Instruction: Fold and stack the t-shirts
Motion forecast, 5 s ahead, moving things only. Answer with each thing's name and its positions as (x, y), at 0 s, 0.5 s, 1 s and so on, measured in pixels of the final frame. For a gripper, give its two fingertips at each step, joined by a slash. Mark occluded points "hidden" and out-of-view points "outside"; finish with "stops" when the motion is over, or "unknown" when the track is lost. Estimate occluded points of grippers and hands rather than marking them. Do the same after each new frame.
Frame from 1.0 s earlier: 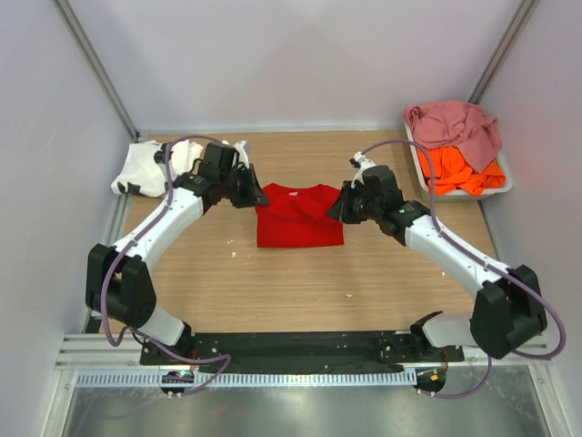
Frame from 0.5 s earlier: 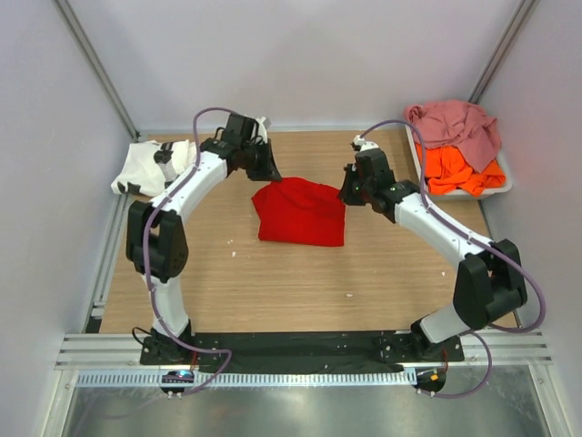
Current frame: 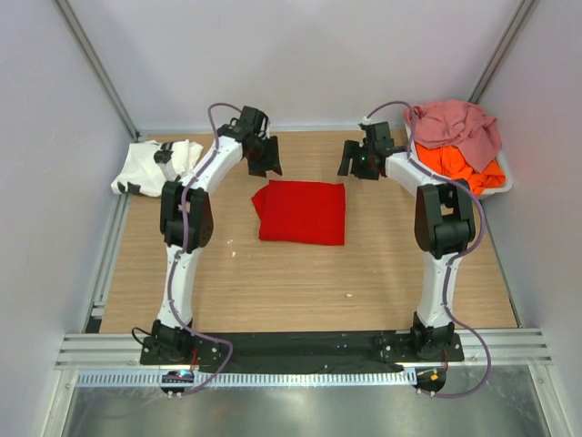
red t-shirt: (301, 212) (301, 212) (303, 213) (310, 216) (286, 199) (241, 182) (201, 176) (177, 166) (170, 162) (163, 162) (154, 163)
robot's left gripper: (268, 175)/(281, 173) (242, 194)/(268, 187) (262, 198)/(284, 191) (292, 208)/(292, 208) (271, 170)/(271, 169) (223, 166)/(224, 166) (182, 148)/(183, 148) (158, 130)/(159, 130) (157, 128)/(158, 128) (135, 129)/(157, 136) (100, 126)/(130, 124)
robot's right gripper: (339, 174)/(358, 177) (344, 199)/(364, 205) (338, 209)/(358, 213) (339, 224)/(359, 227) (339, 220)/(358, 223) (337, 235)/(354, 237) (336, 243)/(352, 245) (333, 246)/(349, 247) (331, 249)/(347, 251) (329, 256)/(346, 259) (328, 262)/(346, 264)

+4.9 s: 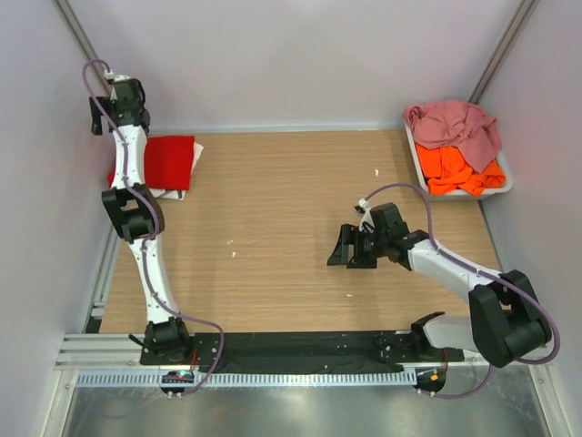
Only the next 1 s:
robot's left gripper: (96, 130)/(126, 128) (175, 114)/(208, 118) (220, 192)/(243, 180)
robot's right gripper: (328, 263)/(346, 265) (329, 251)/(349, 252) (335, 239)/(356, 238)

